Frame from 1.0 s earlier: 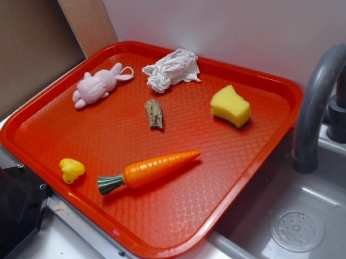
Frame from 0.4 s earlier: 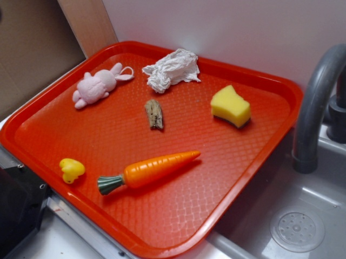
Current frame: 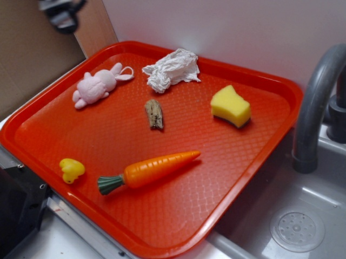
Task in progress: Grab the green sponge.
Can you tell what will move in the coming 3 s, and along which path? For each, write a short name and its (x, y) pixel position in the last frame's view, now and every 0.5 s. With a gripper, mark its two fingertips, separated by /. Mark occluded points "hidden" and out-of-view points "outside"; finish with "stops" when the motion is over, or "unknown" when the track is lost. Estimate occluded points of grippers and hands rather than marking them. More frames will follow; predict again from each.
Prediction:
yellow sponge with green pad: (231, 107) (231, 107) (231, 107) (234, 106) (238, 104) (190, 71) (142, 38)
robot's right gripper: outside/(84, 23) (183, 10)/(165, 48) (229, 68)/(201, 96) (245, 88)/(218, 115) (250, 98)/(232, 119) (212, 82)/(205, 100) (133, 29)/(138, 42)

